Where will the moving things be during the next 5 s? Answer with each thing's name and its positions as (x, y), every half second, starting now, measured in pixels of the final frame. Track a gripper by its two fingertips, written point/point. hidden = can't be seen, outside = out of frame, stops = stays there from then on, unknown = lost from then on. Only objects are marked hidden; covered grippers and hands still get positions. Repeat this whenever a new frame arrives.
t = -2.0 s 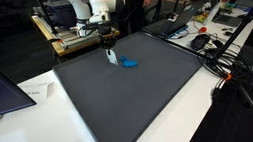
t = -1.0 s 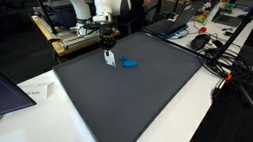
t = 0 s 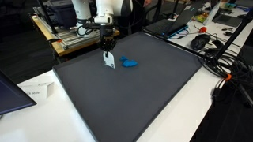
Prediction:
white dough scraper: (109, 60) (114, 56) (112, 56) (113, 55) (117, 54) (121, 53) (123, 53) (122, 52) (120, 51) (117, 49) (115, 46)
gripper: (108, 57)/(108, 57) (113, 52)/(114, 52) (112, 53)/(112, 53) (113, 52)/(113, 52) (118, 49)/(118, 49) (122, 49)/(122, 49) (125, 49)/(125, 50) (125, 50)/(126, 50) (121, 46)/(121, 46) (117, 45)/(118, 45) (114, 42)/(115, 42)

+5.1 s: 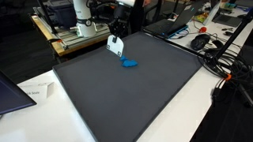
white dough scraper: (115, 46) (123, 46) (122, 47) (127, 44) (129, 46) (129, 50) (128, 53) (128, 55) (128, 57) (128, 58) (128, 59)
gripper: (115, 42)/(115, 42) (122, 43)/(122, 43) (121, 44)/(122, 44) (126, 41)/(127, 41) (128, 43)/(129, 43) (128, 47)/(128, 47) (127, 50)/(127, 50) (127, 53)/(127, 52) (127, 54)/(128, 53) (127, 55)/(127, 55) (127, 56)/(127, 56)

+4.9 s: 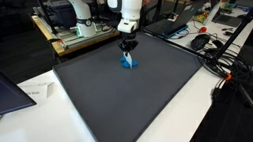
white dough scraper: (128, 59) (129, 60) (128, 59) (127, 59) (126, 58) (122, 57) (121, 53) (122, 48) (121, 45) (119, 45) (118, 49)
blue dough piece: (125, 62) (125, 62) (125, 62) (124, 62) (124, 62) (120, 62) (118, 62) stops
gripper: (127, 56)/(127, 56) (128, 57)/(128, 56) (127, 57)/(128, 56) (126, 57)/(126, 56) (124, 56)/(124, 56) (120, 55)/(120, 55) (118, 51)/(119, 51) (121, 43)/(122, 43) (120, 41)/(120, 41) (117, 41)/(118, 41) (117, 45)/(118, 45)

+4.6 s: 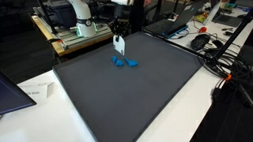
white dough scraper: (119, 45) (118, 49) (116, 54) (116, 55) (116, 56) (115, 56) (120, 53) (126, 48) (130, 46) (132, 46) (134, 47)
gripper: (117, 42)/(118, 42) (117, 46)/(118, 46) (116, 51)/(116, 51) (115, 54)/(115, 54) (114, 56)/(115, 56) (116, 54)/(116, 54) (120, 47)/(121, 47) (127, 43)/(128, 43) (129, 42)/(129, 42) (130, 43)/(130, 43) (132, 45)/(133, 45)

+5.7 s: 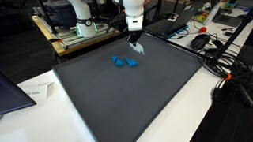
white dough scraper: (137, 48) (136, 48) (136, 47) (135, 49) (131, 50) (126, 50) (121, 51) (119, 50) (118, 51) (117, 53) (115, 54)
gripper: (134, 46)/(135, 45) (134, 46)/(134, 45) (133, 46)/(133, 45) (133, 48)/(133, 48) (128, 51)/(128, 50) (121, 51)/(121, 50) (118, 51)/(118, 50) (117, 49)/(117, 48) (119, 51)/(119, 50) (115, 52)/(116, 52) (114, 51)/(114, 51)

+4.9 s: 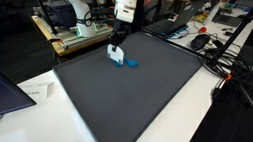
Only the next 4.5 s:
white dough scraper: (115, 54) (115, 53) (115, 52) (114, 51) (115, 49) (118, 46) (123, 41) (125, 40) (128, 40) (128, 40)
gripper: (114, 51)/(114, 51) (115, 50)/(116, 50) (114, 49)/(115, 49) (113, 47)/(114, 47) (115, 46)/(115, 46) (118, 43)/(118, 43) (121, 39)/(122, 39) (127, 35)/(127, 34) (127, 37)/(127, 37) (127, 38)/(127, 38)

